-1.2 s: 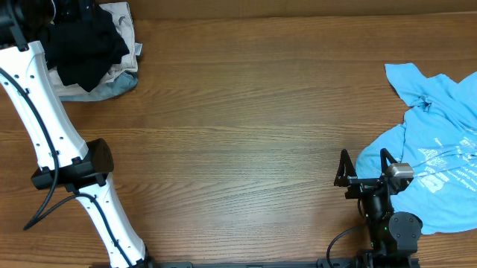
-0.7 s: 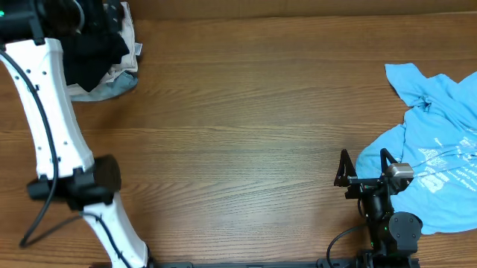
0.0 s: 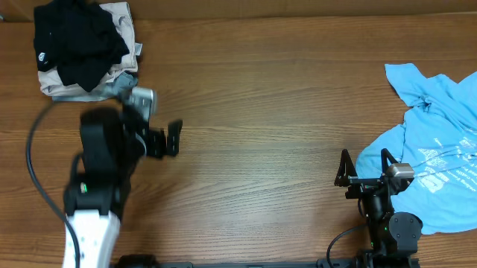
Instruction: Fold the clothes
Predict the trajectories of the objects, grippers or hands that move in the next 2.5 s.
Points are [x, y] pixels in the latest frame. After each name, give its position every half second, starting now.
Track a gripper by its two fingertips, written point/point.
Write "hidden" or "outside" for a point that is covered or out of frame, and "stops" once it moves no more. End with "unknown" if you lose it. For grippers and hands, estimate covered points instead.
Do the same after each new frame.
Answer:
robot's left gripper: [141, 111]/[179, 119] [132, 151]/[172, 157] [128, 153]/[170, 159] stops

